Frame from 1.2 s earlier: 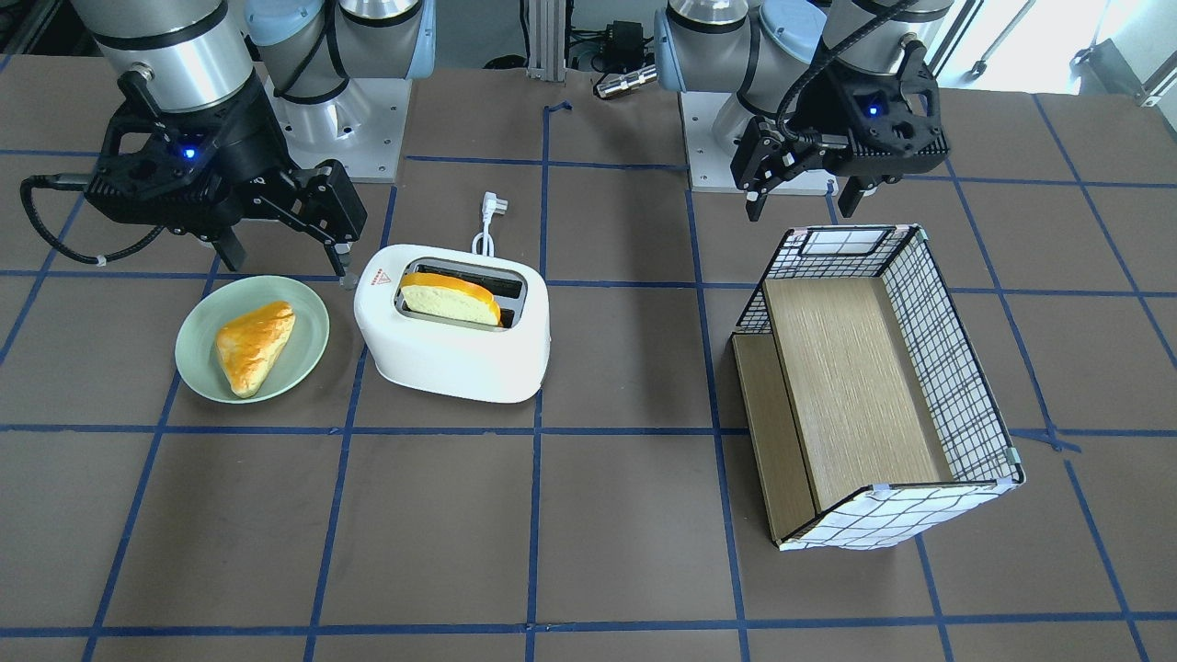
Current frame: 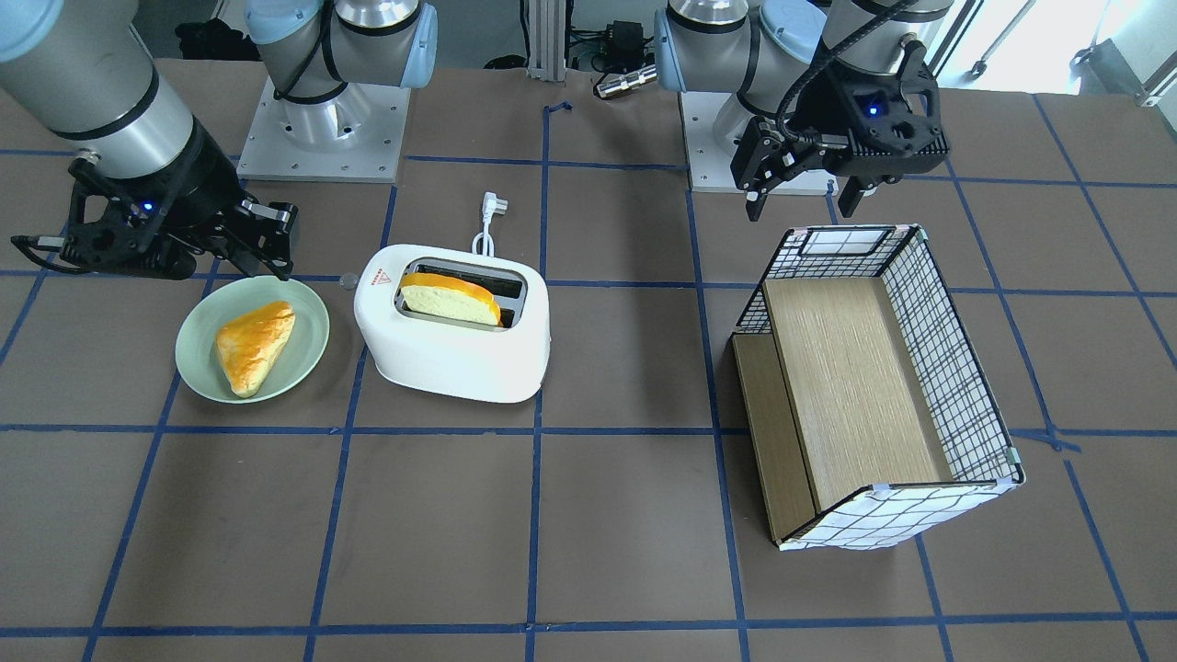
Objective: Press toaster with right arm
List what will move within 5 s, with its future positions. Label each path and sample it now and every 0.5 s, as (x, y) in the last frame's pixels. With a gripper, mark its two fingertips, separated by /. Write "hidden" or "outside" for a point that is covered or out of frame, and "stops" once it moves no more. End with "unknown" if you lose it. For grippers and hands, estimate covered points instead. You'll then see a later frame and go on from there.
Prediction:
grey toaster lever: (348, 281) (348, 281) (348, 281) (348, 281) (348, 282) (349, 286) (350, 292) (351, 301) stops
robot's right gripper: (295, 276)/(259, 273) (314, 265)/(314, 265) (335, 266)/(335, 266) (345, 280)/(345, 280) (348, 286)/(348, 286) (349, 292)/(349, 292) (350, 297)/(350, 297) (355, 304)/(354, 304) (357, 310)/(357, 310) (358, 311)/(358, 311) (344, 314)/(344, 314)

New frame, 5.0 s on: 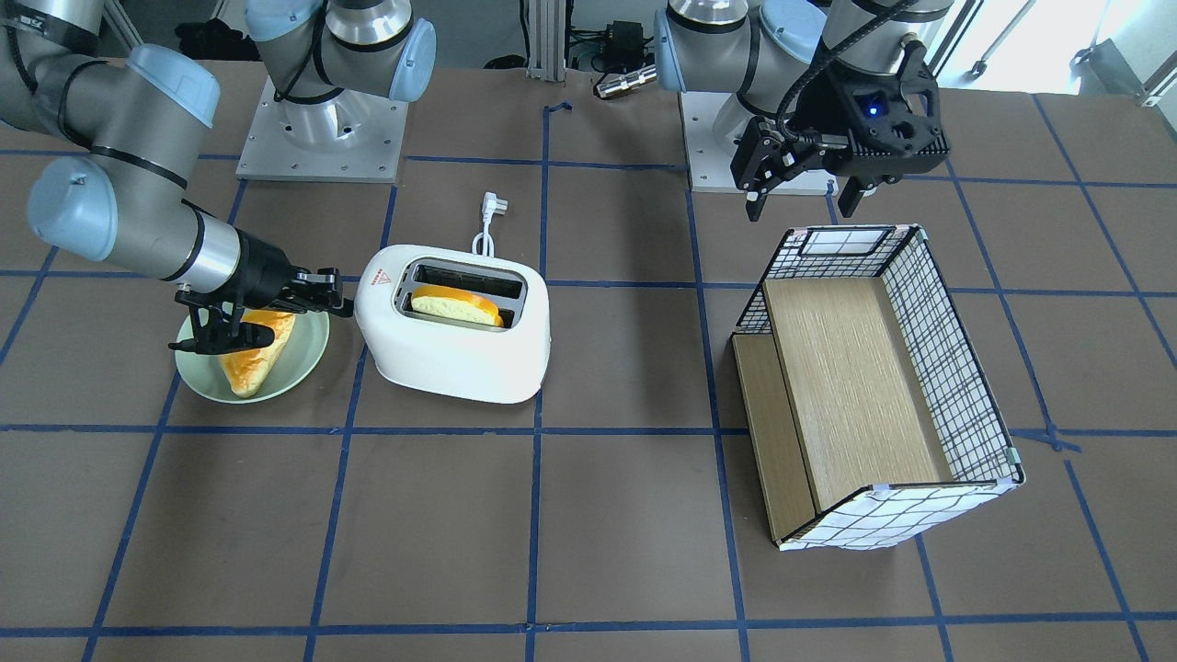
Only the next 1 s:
grey toaster lever: (351, 309) (350, 297) (348, 285)
robot's right gripper: (347, 314)/(347, 314) (292, 310)/(292, 310) (245, 295)/(230, 293)

